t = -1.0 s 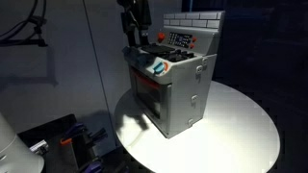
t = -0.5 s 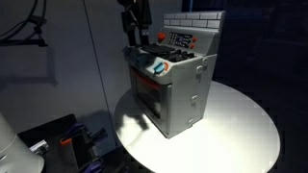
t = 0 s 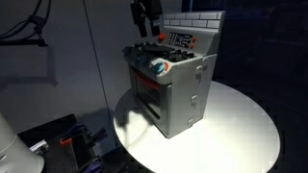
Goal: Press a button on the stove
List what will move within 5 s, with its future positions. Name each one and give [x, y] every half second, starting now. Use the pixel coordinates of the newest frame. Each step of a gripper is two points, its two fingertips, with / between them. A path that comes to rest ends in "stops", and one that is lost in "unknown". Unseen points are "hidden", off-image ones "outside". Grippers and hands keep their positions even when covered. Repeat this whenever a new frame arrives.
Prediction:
black robot gripper: [144, 37]/[156, 35] [162, 32]/[173, 32] [175, 34]/[184, 37] [180, 36]/[188, 38] [181, 36]/[189, 39] [185, 39]/[192, 43] [186, 39]/[194, 44] [188, 38]/[195, 43] [189, 38]/[197, 42] stops

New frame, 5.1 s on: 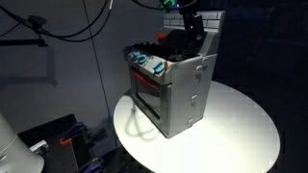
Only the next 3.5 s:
black robot gripper: [192, 38]/[199, 42] [192, 38]/[200, 42] [193, 38]/[201, 42] [188, 35]/[197, 39] [177, 34]/[188, 37] [162, 33]/[174, 34] [148, 24]/[162, 22] [136, 7]/[151, 3]

